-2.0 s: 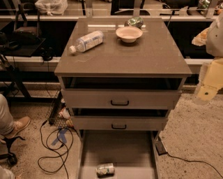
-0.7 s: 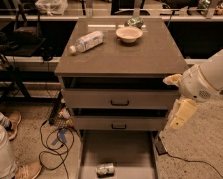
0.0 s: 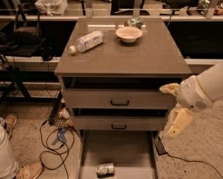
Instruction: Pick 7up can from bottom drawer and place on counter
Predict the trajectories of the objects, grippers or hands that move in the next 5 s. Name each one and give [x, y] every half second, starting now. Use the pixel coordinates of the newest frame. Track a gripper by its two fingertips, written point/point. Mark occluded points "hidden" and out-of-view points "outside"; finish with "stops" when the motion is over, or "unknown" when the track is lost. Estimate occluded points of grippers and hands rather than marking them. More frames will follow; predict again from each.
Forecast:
robot gripper: [160, 89]/[164, 137] [142, 117]/[145, 165] [138, 124]/[138, 171] [138, 125]/[137, 171] [137, 127]/[135, 168] [136, 130]/[131, 166] [134, 132]/[128, 165] [126, 136]/[121, 168] [117, 142]/[113, 172] [108, 147]/[106, 177] [103, 153]/[102, 176]

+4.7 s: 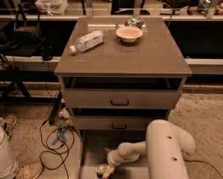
silver and green 7up can: [105, 170] [104, 167] [106, 164] [112, 160] [124, 153] [124, 154] [129, 152] [135, 146] [141, 144] [146, 134] [162, 110]
robot gripper: [105, 149]/[103, 178] [102, 155]/[101, 174] [103, 156]/[103, 171] [109, 152]/[109, 167] [122, 146]/[122, 162] [121, 146]/[122, 162] [126, 143]/[127, 161] [132, 137]/[133, 157] [139, 134]/[140, 156] [144, 124]/[145, 145] [160, 100]/[159, 121]

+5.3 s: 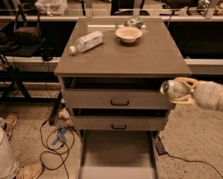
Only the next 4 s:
silver and green 7up can: [175, 89] [178, 83] [176, 72] [168, 60] [160, 49] [154, 50] [151, 51] [151, 49] [150, 48]
robot gripper: [175, 79]/[171, 101] [178, 73]/[173, 95] [176, 61]/[171, 84] [168, 50]/[164, 72] [160, 39]/[158, 60] [153, 41]/[151, 60] [149, 42]/[148, 59] [151, 39]/[148, 61] [155, 33]/[149, 67]

